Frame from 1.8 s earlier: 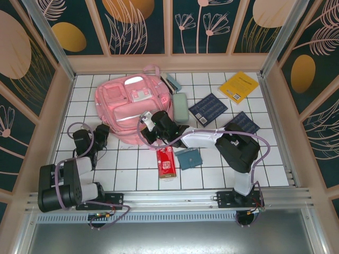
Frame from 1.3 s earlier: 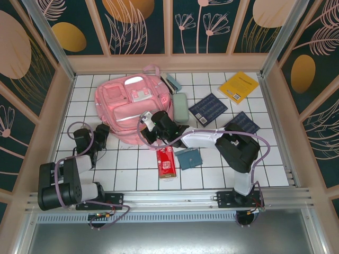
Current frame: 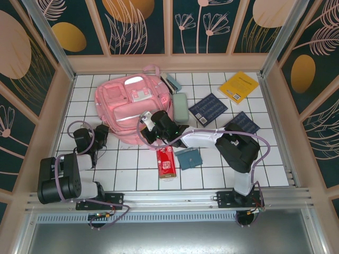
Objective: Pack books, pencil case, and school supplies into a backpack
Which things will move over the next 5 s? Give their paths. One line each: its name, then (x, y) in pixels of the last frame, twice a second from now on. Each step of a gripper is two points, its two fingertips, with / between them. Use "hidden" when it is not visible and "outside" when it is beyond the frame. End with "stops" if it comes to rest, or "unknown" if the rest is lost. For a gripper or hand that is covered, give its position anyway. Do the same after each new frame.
robot's left gripper: (100, 133)/(100, 128) (95, 132)/(97, 126) (98, 135)/(101, 126) (100, 133)/(102, 127) (99, 136)/(101, 131) (101, 135)/(101, 132) (98, 131)/(98, 131) (91, 125)/(91, 124) (89, 121)/(90, 121) (91, 119)/(91, 119) (69, 122)/(71, 110)

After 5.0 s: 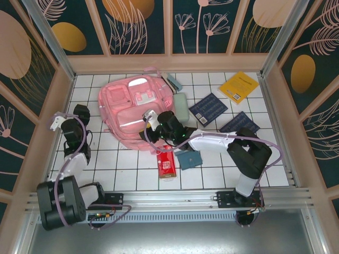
pink backpack: (136, 112) (136, 112) (137, 112) (137, 113) (137, 113) (133, 111) (124, 105) (120, 103) stops
navy blue book: (208, 110) (208, 110) (208, 110) (208, 110) (208, 110) (208, 110) (208, 110) (208, 110) (208, 110) (205, 112) (193, 121)
red pencil box: (166, 162) (166, 162) (166, 162) (166, 162) (166, 162) (166, 162) (166, 162) (166, 162) (166, 162) (166, 163) (163, 169)
white and grey notepad: (181, 141) (181, 141) (181, 141) (181, 141) (181, 141) (181, 141) (181, 141) (181, 141) (181, 141) (180, 142) (177, 146)
robot's left gripper: (68, 122)/(71, 109) (89, 124)/(96, 115) (121, 126)/(131, 122) (134, 126)/(144, 126) (132, 123)/(148, 126) (134, 118)/(151, 123) (105, 117)/(122, 114) (113, 115)/(132, 111) (136, 110)/(154, 107) (145, 113)/(162, 111) (156, 113)/(170, 111)
robot's right gripper: (138, 129)/(143, 123) (155, 123)/(164, 116) (162, 117)/(172, 114) (170, 124)/(174, 123) (170, 124)/(174, 123) (169, 124)/(173, 123) (166, 125)/(169, 124) (178, 113)/(187, 113) (207, 95)/(217, 98) (207, 91)/(215, 94) (187, 104)/(195, 105)

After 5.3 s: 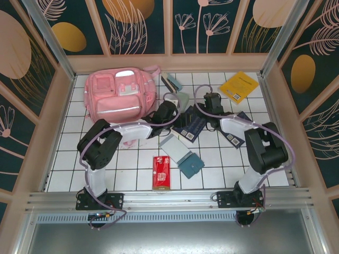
navy blue book: (190, 124) (190, 124) (189, 123) (189, 121) (190, 120) (192, 117) (196, 113) (200, 109) (201, 108) (197, 108) (195, 108)
red pencil box: (162, 173) (162, 173) (162, 173) (162, 173) (162, 173) (162, 173) (162, 172) (162, 171) (161, 166) (160, 163) (160, 162)
robot's left gripper: (170, 115)/(181, 114) (167, 120)/(179, 119) (167, 120)/(178, 120) (167, 120)/(178, 119) (170, 120)/(180, 119) (168, 121)/(178, 120) (154, 132)/(159, 131) (154, 153)/(155, 153) (155, 145)/(156, 145) (142, 126)/(150, 125) (118, 116)/(130, 116)
robot's right gripper: (196, 105)/(205, 107) (196, 122)/(205, 125) (193, 120)/(201, 124) (196, 116)/(201, 121) (190, 112)/(194, 116) (196, 117)/(196, 118) (203, 106)/(204, 106) (205, 107)/(206, 107) (204, 107)/(205, 107) (200, 107)/(201, 107) (199, 107)/(200, 108)

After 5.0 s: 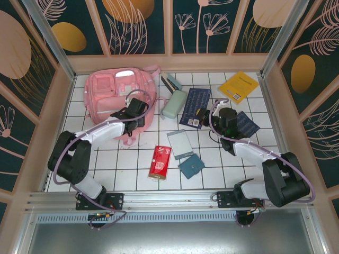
navy blue book: (195, 108) (195, 108) (194, 108) (194, 108) (194, 109) (190, 110) (185, 112) (168, 116) (149, 121) (139, 103) hidden
robot's left gripper: (118, 116)/(130, 116) (135, 104)/(142, 104) (137, 107)/(138, 107) (123, 107)/(128, 107) (115, 112)/(126, 115) (117, 113)/(123, 116) (117, 102)/(118, 102) (118, 89)/(118, 89) (115, 78)/(115, 78) (116, 78)/(117, 79) (120, 80)/(121, 80)
robot's right gripper: (199, 107)/(200, 108) (198, 108)/(199, 108) (198, 108)/(199, 108) (198, 108)/(199, 108) (198, 108)/(199, 108) (197, 108)/(198, 108) (191, 111)/(192, 111) (169, 113)/(170, 113) (154, 119)/(155, 120) (142, 102)/(143, 103) (135, 87)/(135, 87)

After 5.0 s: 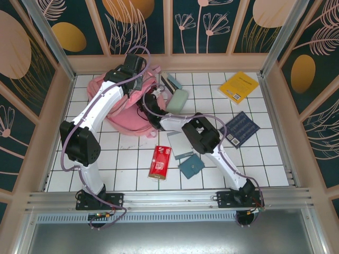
navy blue book: (239, 130) (239, 130) (239, 130) (239, 130) (239, 130) (239, 130) (239, 130) (224, 122) (217, 119) (217, 119) (216, 124)
robot's left gripper: (120, 80)/(121, 80) (121, 81)/(122, 81) (120, 81)/(120, 81) (115, 87)/(116, 87) (119, 89)/(132, 87) (154, 97)/(166, 95) (164, 105)/(176, 104) (169, 112)/(181, 111) (187, 103)/(197, 103) (193, 112)/(201, 112) (195, 131)/(204, 131)
robot's right gripper: (135, 87)/(135, 87) (134, 86)/(137, 93) (134, 86)/(142, 96) (153, 95)/(163, 103) (199, 102)/(212, 112) (247, 116)/(259, 131) (243, 122)/(254, 136) (221, 115)/(234, 124) (215, 117)/(228, 125) (216, 117)/(226, 125) (219, 116)/(228, 123)

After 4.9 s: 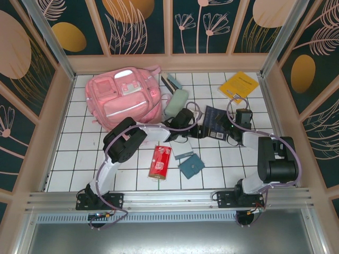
navy blue book: (216, 123) (215, 125) (215, 125) (211, 124) (206, 123) (206, 125) (208, 125) (208, 119) (208, 114) (205, 115) (203, 117)
robot's left gripper: (195, 128)/(204, 128) (194, 119)/(202, 118) (195, 119)/(198, 119) (190, 115)/(192, 115) (192, 116)/(194, 116) (193, 117)/(195, 117) (193, 117)/(195, 117) (185, 110)/(195, 109) (149, 108)/(159, 111) (124, 111)/(133, 113) (125, 116)/(133, 118)
robot's right gripper: (219, 116)/(228, 124) (220, 117)/(230, 124) (219, 119)/(229, 125) (214, 120)/(220, 124) (207, 118)/(211, 121) (208, 118)/(210, 121) (211, 120)/(212, 121) (214, 113)/(215, 114) (210, 110)/(210, 110) (205, 113)/(206, 113) (205, 113)/(205, 113)

